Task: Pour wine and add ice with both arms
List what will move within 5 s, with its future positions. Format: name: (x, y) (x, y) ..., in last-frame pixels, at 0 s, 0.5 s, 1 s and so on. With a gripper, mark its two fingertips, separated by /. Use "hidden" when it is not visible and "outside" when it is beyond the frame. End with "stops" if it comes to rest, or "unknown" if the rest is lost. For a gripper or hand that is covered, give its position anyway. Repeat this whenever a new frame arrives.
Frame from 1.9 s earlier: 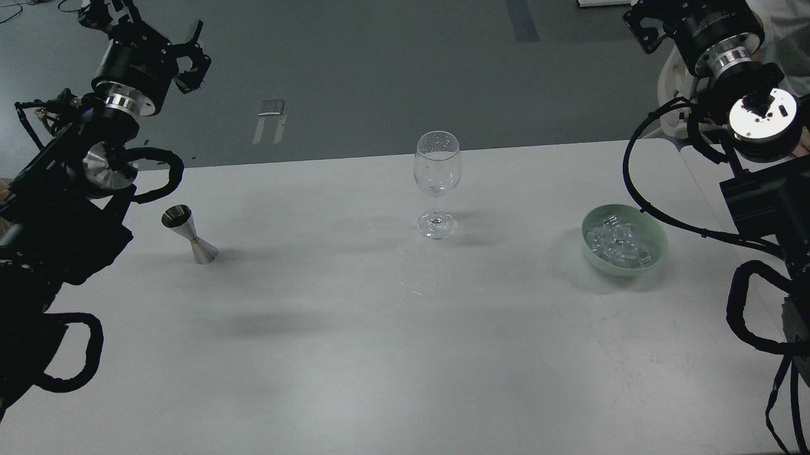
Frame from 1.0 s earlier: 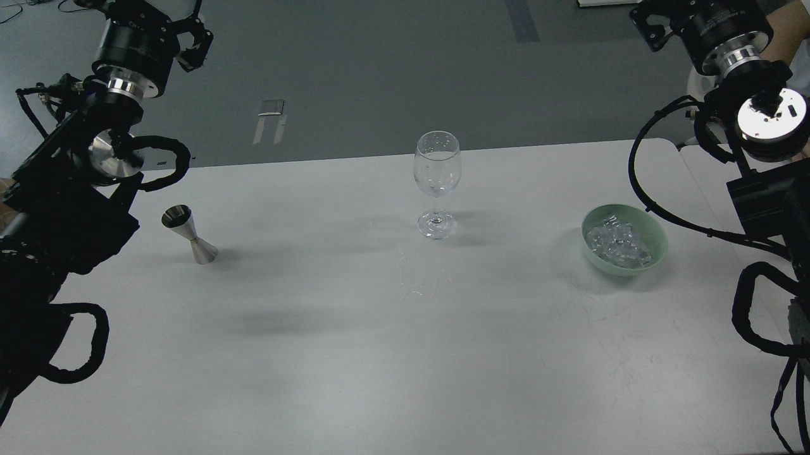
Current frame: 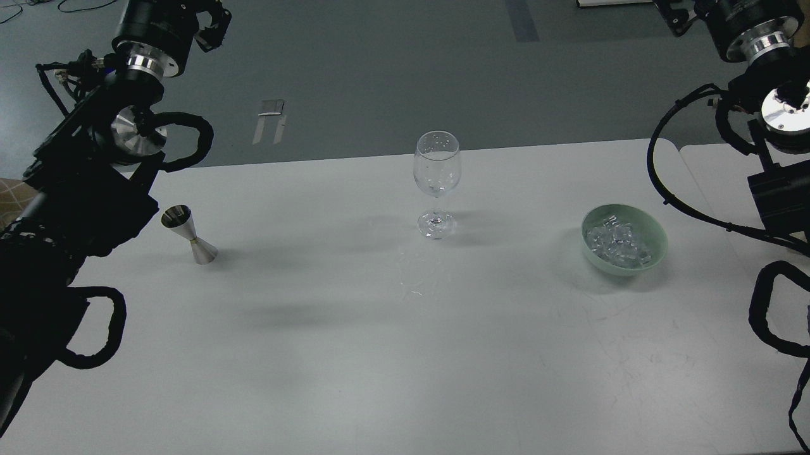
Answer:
robot's left gripper: outside outside outside (12, 28)/(96, 70) outside/(79, 101) (64, 130)/(136, 159) (100, 194)/(160, 210) (125, 221)/(178, 232) (133, 237)/(178, 246) (151, 248)/(192, 256) (163, 239)/(202, 249)
robot's right gripper: outside outside outside outside/(666, 24) outside/(689, 36) (771, 4)/(697, 44) (773, 11)/(699, 51) (785, 12)/(710, 52) (782, 15)/(708, 54) stops

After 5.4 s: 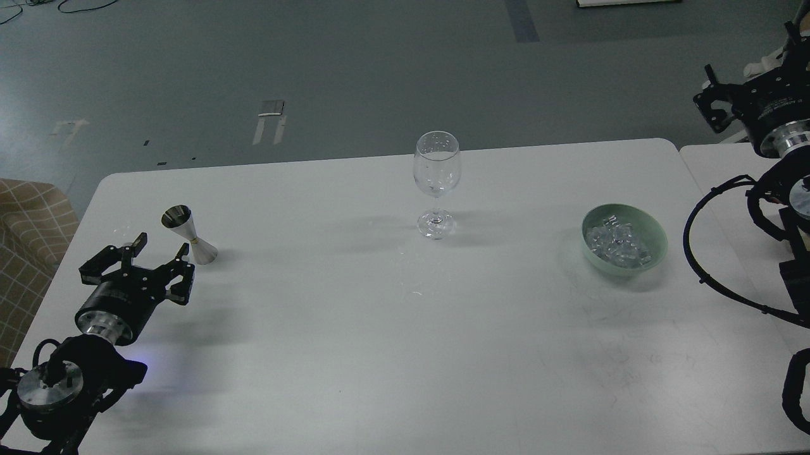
robot's left gripper: (145, 237)/(184, 246) (148, 240)/(186, 243) (150, 241)/(187, 244) (161, 241)/(197, 244) (166, 240)/(199, 242) (167, 232)/(200, 234) (165, 231)/(197, 233) (172, 230)/(202, 232) stops

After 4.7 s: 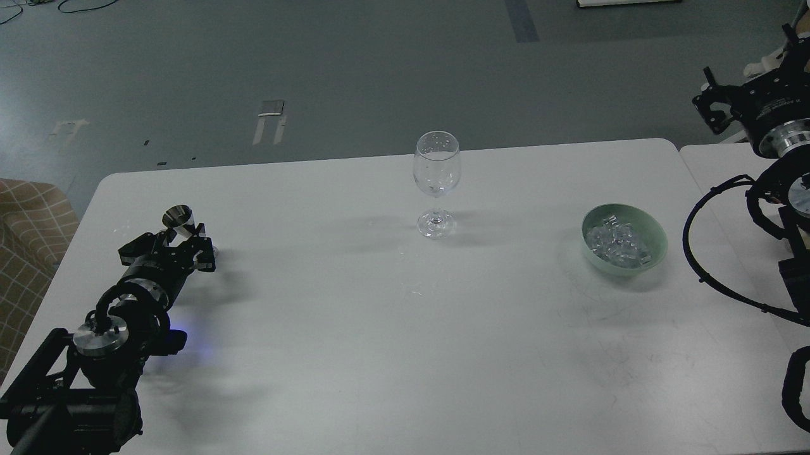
steel jigger: (190, 234) (190, 234) (191, 234) (191, 233) (191, 233) (193, 233) (194, 233) (194, 232) (196, 228) (197, 215) (199, 207)
robot's left gripper: (175, 225)/(200, 226) (174, 228)/(200, 230) (180, 226)/(210, 228) (176, 224)/(205, 226) (176, 217)/(202, 219) (182, 216)/(207, 218) (182, 219)/(209, 221) (185, 215)/(206, 217) (186, 215)/(207, 216) (184, 202)/(205, 204) (189, 191)/(210, 193)
robot's right gripper: (782, 32)/(710, 71) (789, 24)/(716, 63) (797, 23)/(723, 62) stops

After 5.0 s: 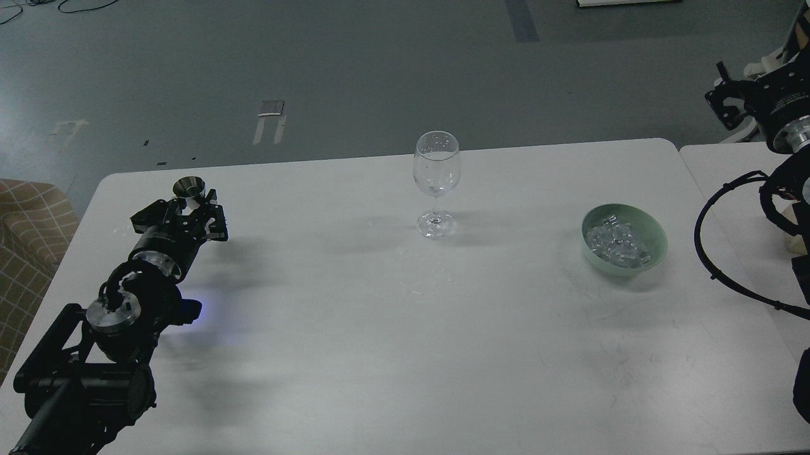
steel jigger: (199, 206) (215, 190) (248, 178) (281, 174) (313, 170) (334, 165) (351, 159) (369, 147) (374, 154) (373, 157) (372, 145)
robot's left gripper: (189, 190)/(211, 192) (203, 170)/(225, 173) (236, 162)/(258, 169) (274, 152)/(295, 161) (307, 149)/(328, 158) (330, 146)/(350, 157) (354, 137)/(374, 149) (369, 125)/(389, 139) (376, 134)/(394, 149) (374, 136)/(392, 150) (375, 127)/(393, 142)
robot's right gripper: (797, 26)/(724, 65) (797, 29)/(724, 69) (795, 43)/(723, 81) (795, 43)/(724, 81) (792, 49)/(722, 87) (797, 65)/(728, 102) stops

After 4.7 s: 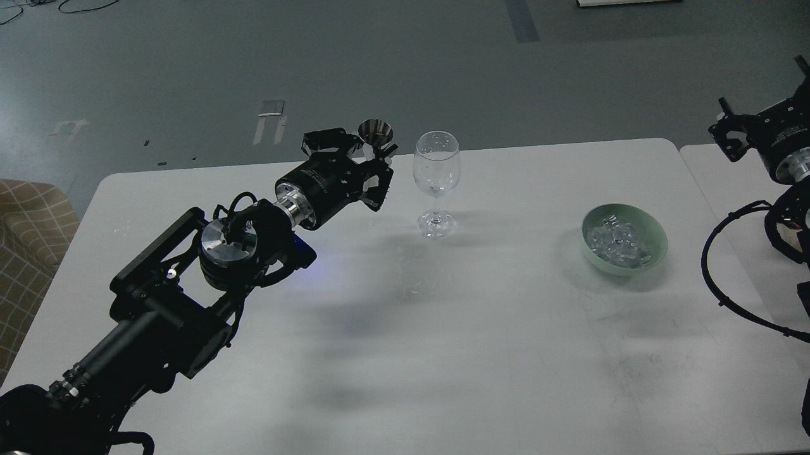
steel jigger: (372, 152) (371, 140) (370, 128) (367, 121) (369, 119) (373, 118) (378, 116) (384, 115) stops
robot's left gripper: (374, 130)/(392, 145) (376, 117)/(394, 133) (373, 108)/(391, 123) (367, 98)/(385, 114) (371, 100)/(388, 117) (381, 105)/(396, 124) (383, 95)/(398, 114) (386, 94)/(401, 113) (396, 94)/(409, 115) stops

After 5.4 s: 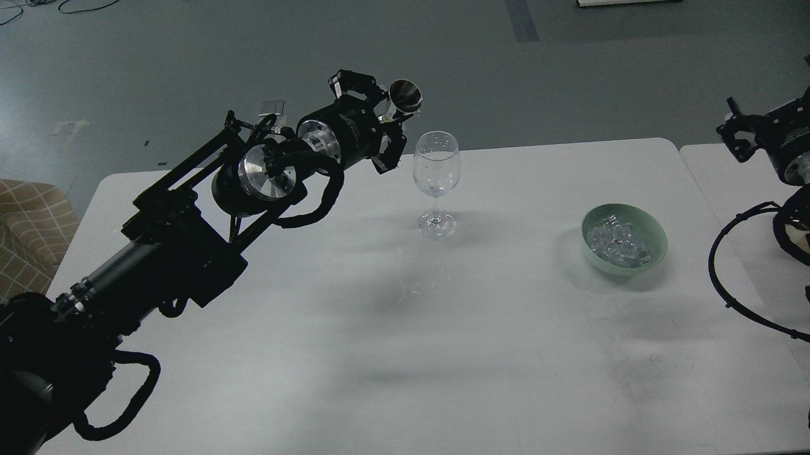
steel jigger: (389, 109) (394, 109) (398, 107) (401, 104) (406, 97) (405, 92) (405, 92) (408, 91) (410, 90) (410, 91) (421, 83)
robot's left gripper: (396, 90)/(408, 111) (406, 96)/(416, 116) (400, 95)/(410, 115) (407, 93)/(416, 113) (412, 82)/(420, 103) (410, 81)/(417, 102) (409, 74)/(416, 96) (416, 71)/(421, 94) (416, 70)/(418, 92) (415, 67)/(415, 89) (415, 64)/(414, 85)

